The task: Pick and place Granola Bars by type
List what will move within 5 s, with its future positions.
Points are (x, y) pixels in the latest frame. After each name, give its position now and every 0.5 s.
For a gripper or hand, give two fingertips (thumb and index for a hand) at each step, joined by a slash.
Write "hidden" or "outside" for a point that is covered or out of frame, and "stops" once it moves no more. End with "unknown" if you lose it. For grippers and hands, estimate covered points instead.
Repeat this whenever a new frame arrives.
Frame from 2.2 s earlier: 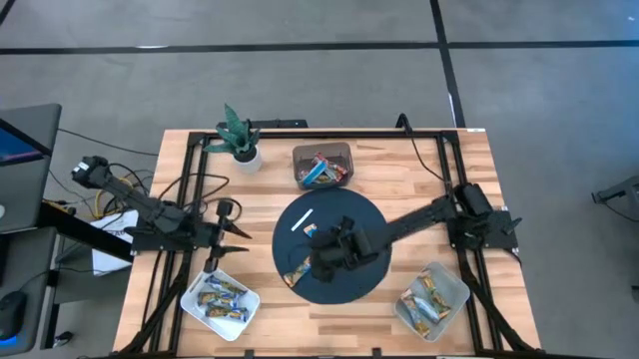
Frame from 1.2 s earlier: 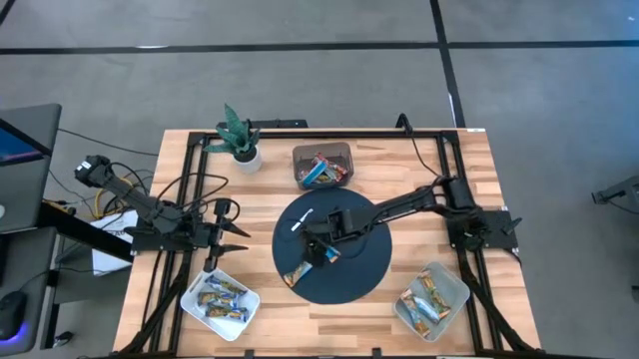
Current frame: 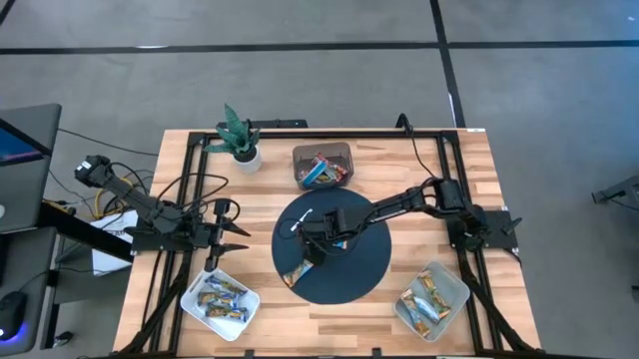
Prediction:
blue and orange granola bar: (326, 241) hidden hidden hidden hidden hidden (418, 304) stops
robot's right gripper: (315, 242)/(320, 232) (312, 240)/(312, 240) (334, 253)/(334, 252) (383, 300)/(384, 299) (409, 320)/(410, 320) (420, 311)/(421, 310) (411, 308)/(415, 302) (385, 297)/(392, 286) (319, 284)/(319, 272) (305, 278)/(302, 268) (303, 276)/(300, 267)

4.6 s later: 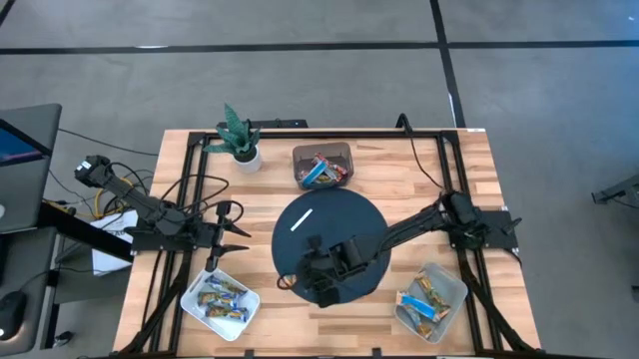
robot's right gripper: (307, 279)/(304, 269) (304, 275)/(301, 266) (305, 273)/(302, 265) (304, 268)/(303, 266) (306, 263)/(306, 263) (331, 260)/(331, 260) (365, 277)/(365, 277) (386, 307)/(386, 307) (411, 316)/(411, 316) (426, 316)/(426, 316) (424, 314)/(425, 312)

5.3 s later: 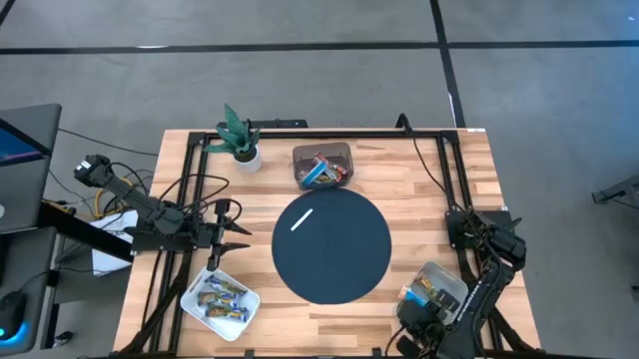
robot's left gripper: (252, 235)/(250, 245) (246, 241)/(244, 252) (238, 214)/(238, 226) (253, 225)/(252, 238) (282, 235)/(282, 249) (286, 187)/(286, 199) (279, 178)/(279, 189) (261, 172)/(262, 182) (237, 178)/(239, 188) (236, 180)/(238, 190) (241, 184)/(242, 194)
robot's right gripper: (417, 317)/(423, 310) (360, 300)/(365, 288) (353, 224)/(360, 216) (337, 197)/(343, 191) (293, 227)/(295, 218) (308, 194)/(308, 185) (327, 182)/(328, 174) (364, 190)/(364, 183) (388, 196)/(388, 188) (394, 206)/(394, 199) (394, 210)/(394, 203)

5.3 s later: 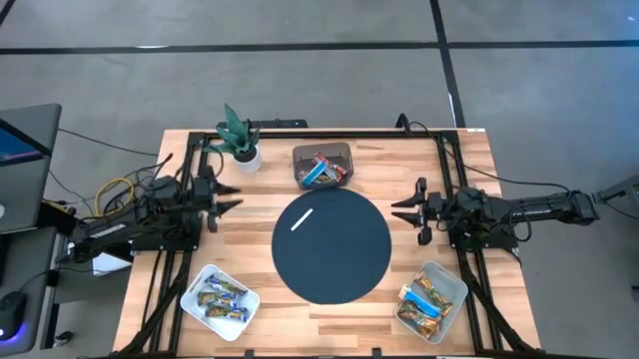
robot's left gripper: (242, 190)/(243, 199) (249, 199)/(249, 208) (249, 208)/(248, 218) (249, 210)/(247, 220) (249, 209)/(248, 219) (250, 206)/(248, 216) stops
robot's right gripper: (391, 213)/(391, 206) (391, 214)/(391, 208) (392, 214)/(391, 207) (402, 213)/(401, 206) (401, 222)/(400, 215) stops

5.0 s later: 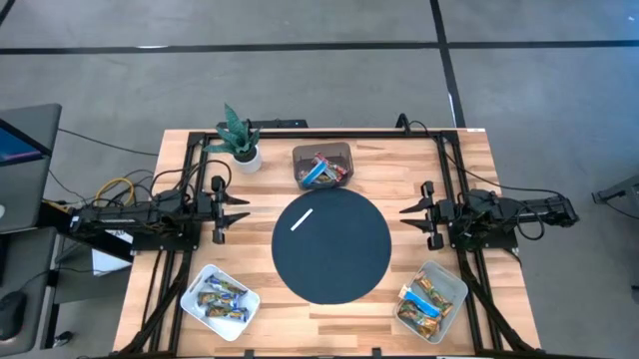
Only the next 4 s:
human hand: outside outside outside outside outside (0, 333)/(7, 314) (0, 317)/(11, 298) stops

